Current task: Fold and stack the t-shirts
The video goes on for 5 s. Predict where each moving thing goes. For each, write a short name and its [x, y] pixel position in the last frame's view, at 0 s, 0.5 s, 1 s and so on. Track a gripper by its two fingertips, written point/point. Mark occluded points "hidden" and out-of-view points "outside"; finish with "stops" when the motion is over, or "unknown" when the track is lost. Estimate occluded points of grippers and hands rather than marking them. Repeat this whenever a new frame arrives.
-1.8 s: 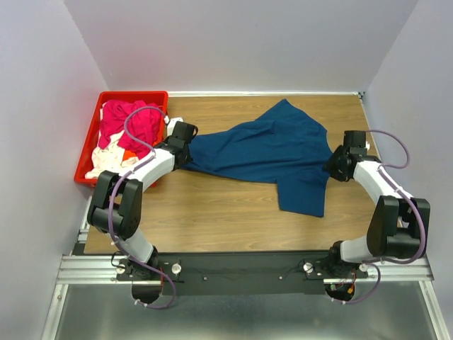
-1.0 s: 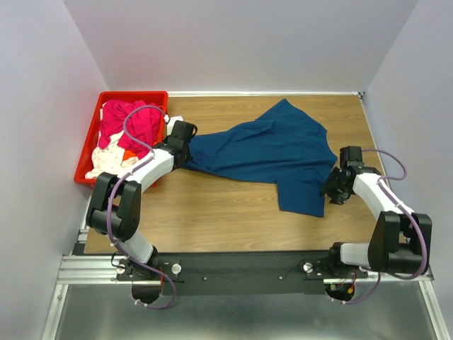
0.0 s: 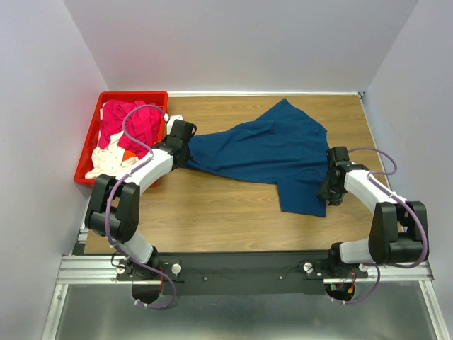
blue printed t-shirt: [273, 154] [272, 153] [269, 148] [250, 112] [268, 79] [277, 156] [258, 195] [253, 191] [249, 186] [249, 186] [247, 190]
robot's left gripper: [181, 156]/[181, 156] [180, 156]/[180, 156] [179, 153]/[179, 153] [166, 51]/[166, 51] [107, 40]/[107, 40] [144, 60]/[144, 60] [192, 124]/[192, 124] [190, 114]/[190, 114] [192, 113]/[192, 113] [182, 115]/[182, 115] [179, 127]/[179, 127]
robot's right gripper: [321, 199]/[329, 203] [318, 199]/[324, 202] [318, 196]/[318, 196] [358, 75]/[358, 75] outside [445, 39]/[445, 39] [326, 123]/[326, 123] [319, 122]/[319, 122] [320, 120]/[320, 120] [320, 126]/[320, 126] [319, 144]/[319, 144]

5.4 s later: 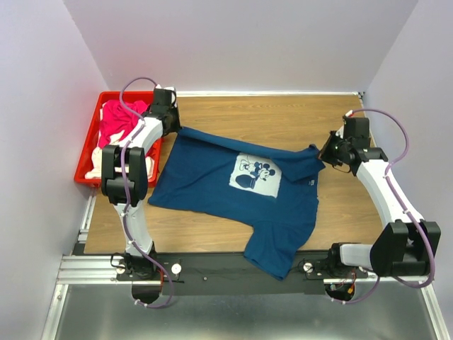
robot's left gripper: [176, 128]/[176, 128] [174, 136]/[174, 136] [174, 144]/[174, 144] [170, 138]/[170, 138] [170, 146]/[170, 146] [167, 151]/[176, 150] [165, 138]/[181, 135] [180, 141]/[190, 140] stops
robot's right gripper: [316, 156]/[316, 156] [312, 171]/[312, 171] [311, 180]/[311, 180] [318, 164]/[318, 164] [316, 179]/[316, 179] [312, 181]/[320, 185] [312, 157]/[320, 161] [308, 149]/[314, 153] [303, 155]/[309, 159] [329, 159]/[330, 160] [315, 150]/[321, 154]

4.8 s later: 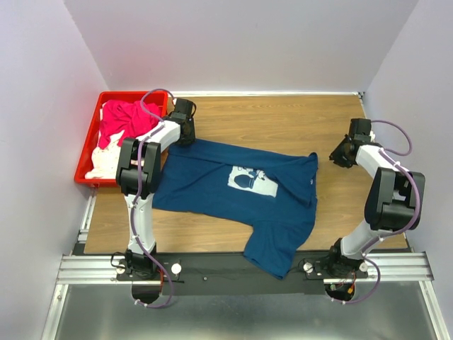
robot's right gripper: [331, 159]/[333, 161] [307, 150]/[313, 152] [313, 155]/[318, 155] [307, 153]/[312, 152] [309, 151]/[314, 150] [311, 149]/[317, 146] [312, 155]/[316, 154] [324, 153]/[324, 153] [336, 152]/[340, 155] [330, 150]/[334, 153] [312, 156]/[317, 160]

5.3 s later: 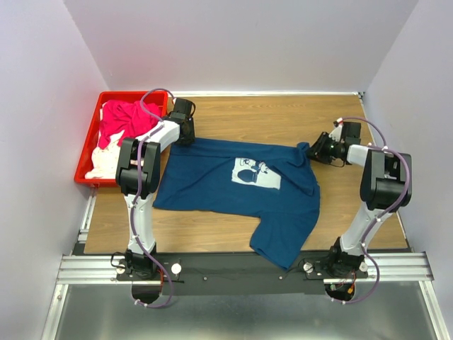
blue printed t-shirt: [249, 190] [250, 189] [255, 185] [257, 184] stops
robot's right gripper: [304, 154]/[307, 157] [309, 153]/[309, 153] [343, 154]/[348, 157] [322, 156]/[327, 158] [330, 154]/[333, 156] [320, 137]/[326, 141] [310, 148]/[313, 150] [311, 146]/[316, 149] [320, 145]/[320, 145] [321, 160]/[321, 160] [322, 148]/[327, 151]

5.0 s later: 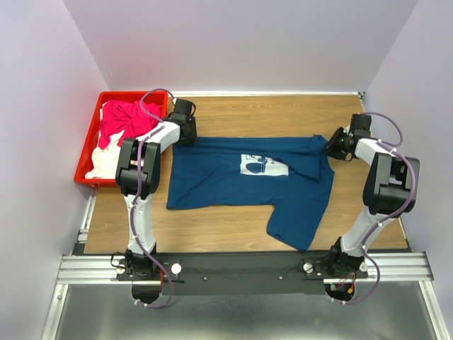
robot's right gripper: [322, 150]/[326, 153] [315, 132]/[320, 136] [312, 136]/[313, 137] [319, 137]/[319, 137] [316, 137]/[318, 138] [320, 141]/[320, 141] [325, 153]/[325, 153] [321, 143]/[321, 144] [317, 135]/[319, 136] [313, 134]/[315, 135] [318, 138]/[318, 138]

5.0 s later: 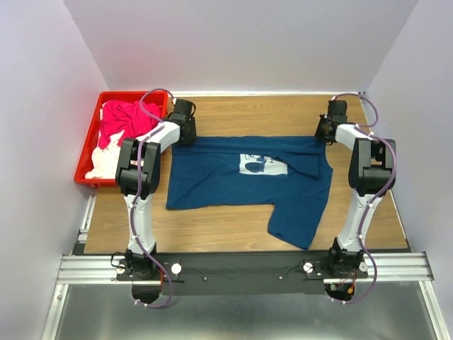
robot's left gripper: [178, 143]/[190, 142] [178, 143]/[190, 142] [178, 143]/[190, 142] [176, 142]/[190, 141] [173, 126]/[192, 125] [163, 132]/[187, 130] [158, 138]/[182, 136] [159, 139]/[183, 137] stops
robot's right gripper: [317, 138]/[317, 138] [324, 139]/[324, 139] [332, 139]/[332, 139] [333, 144]/[335, 146] [300, 157]/[305, 158] [313, 166]/[323, 171] [307, 172]/[314, 176] [301, 140]/[301, 140] [295, 124]/[300, 128] [300, 147]/[304, 150] [296, 156]/[299, 159]

